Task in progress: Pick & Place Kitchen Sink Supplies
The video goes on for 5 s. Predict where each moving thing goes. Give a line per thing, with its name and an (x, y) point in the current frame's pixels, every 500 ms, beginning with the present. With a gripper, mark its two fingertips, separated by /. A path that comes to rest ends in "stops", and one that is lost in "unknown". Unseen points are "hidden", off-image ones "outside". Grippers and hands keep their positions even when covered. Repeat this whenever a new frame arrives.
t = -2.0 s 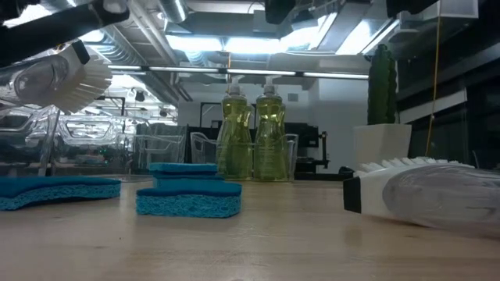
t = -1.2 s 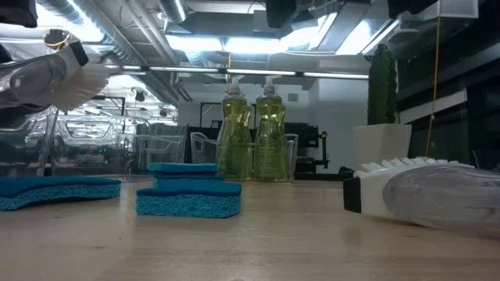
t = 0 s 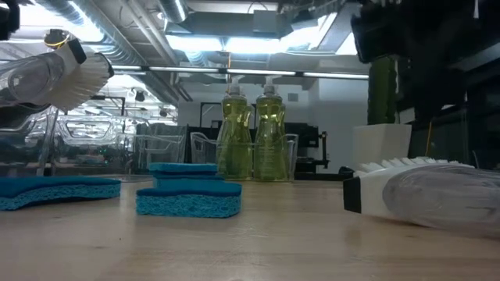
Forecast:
dish brush with white bristles: hidden hidden hidden hidden (418, 121) (308, 48) (273, 25) (266, 20) (263, 17) (251, 18) (234, 21)
robot's left gripper: outside (146, 5)/outside (161, 28)/(157, 8) (171, 31)/(167, 15) (174, 27)/(170, 10) outside outside outside outside outside outside
robot's right gripper: (419, 89)/(422, 123) (430, 133)/(437, 148) (454, 210)/(457, 207) (447, 216)/(450, 213) (328, 99)/(334, 105) outside outside outside outside outside outside

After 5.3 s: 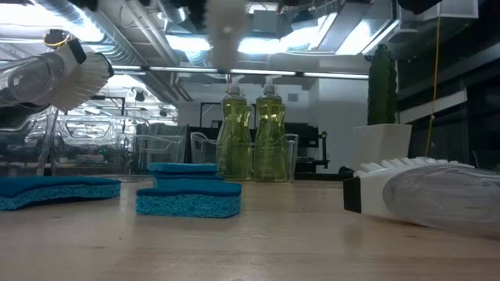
dish brush with white bristles: (224, 23) (160, 8) hidden hidden hidden (38, 78) (39, 83) stops
robot's left gripper: outside outside outside (24, 3)/outside (5, 89)/outside outside (11, 31)/outside outside outside outside outside
robot's right gripper: outside outside outside outside/(230, 13) outside/(230, 14) outside/(230, 14) outside/(232, 17) (270, 9)/(272, 62) outside/(448, 77) outside outside/(450, 34)

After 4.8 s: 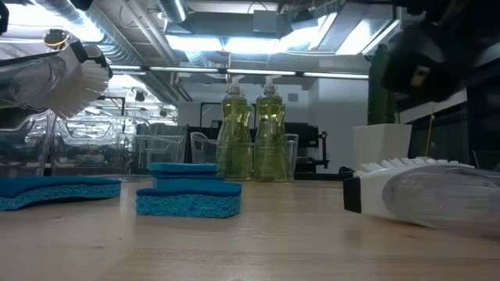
dish brush with white bristles: (441, 196) (441, 196) (440, 196) (443, 192) (422, 146) (383, 75) (330, 28) (255, 16) (224, 10) (206, 12) hidden
robot's right gripper: outside/(454, 64) outside/(466, 57) outside outside (489, 208)/(486, 201) (417, 99)/(420, 102) outside outside outside outside outside

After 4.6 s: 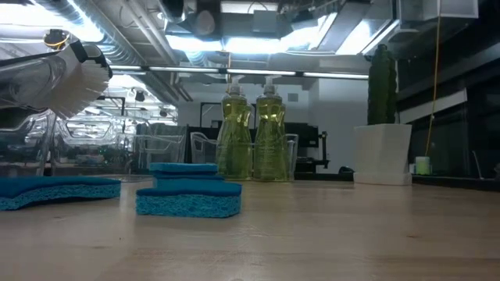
dish brush with white bristles: (203, 14) hidden hidden (35, 9) (35, 42) (35, 70) stops
robot's left gripper: outside outside outside outside outside outside outside outside (47, 16)/outside (108, 14)/outside (117, 15)/outside
robot's right gripper: outside outside outside/(248, 8) outside/(250, 11) outside/(251, 13) outside/(247, 28) outside/(246, 28) outside/(246, 28) (233, 24)/(245, 43) (242, 83)/(241, 84) (243, 92)/(247, 96)

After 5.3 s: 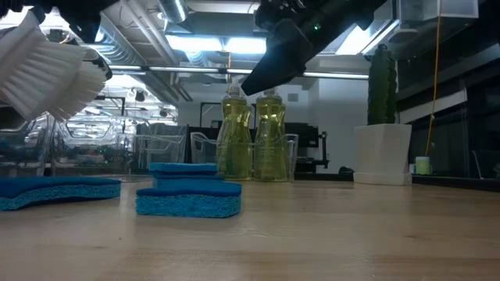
robot's left gripper: outside (109, 1)/outside (121, 29)/(105, 14) (118, 54)/(99, 44) (123, 60)/(107, 52) (130, 64)/(117, 56) (132, 67)/(121, 58) (138, 62)/(133, 52) (138, 67)/(137, 58) (138, 74)/(137, 65) (138, 74)/(137, 65)
robot's right gripper: (242, 90)/(246, 95) (239, 86)/(243, 92) (234, 80)/(240, 87) (235, 83)/(241, 89) (234, 81)/(240, 88) (215, 107)/(220, 107) (188, 140)/(199, 134) (195, 163)/(207, 159) (200, 164)/(210, 169) (206, 169)/(211, 171) (211, 169)/(211, 169)

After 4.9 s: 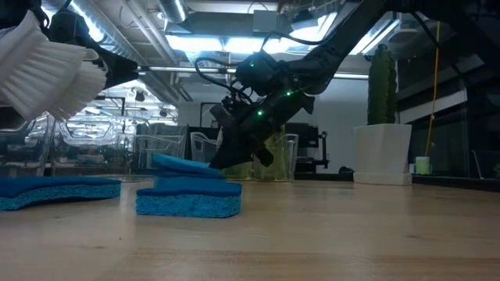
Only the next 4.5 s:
blue sponge: (187, 165) (180, 140) (174, 114) (167, 99) (157, 128) (147, 157) (145, 162) stops
robot's right gripper: (211, 170)/(211, 170) (202, 148)/(202, 148) (206, 107)/(207, 107) (186, 94)/(186, 94) (170, 109)/(172, 109) (160, 110)/(172, 112) (188, 145)/(191, 142) (189, 178)/(188, 166) (193, 183)/(193, 171) (187, 174)/(187, 174)

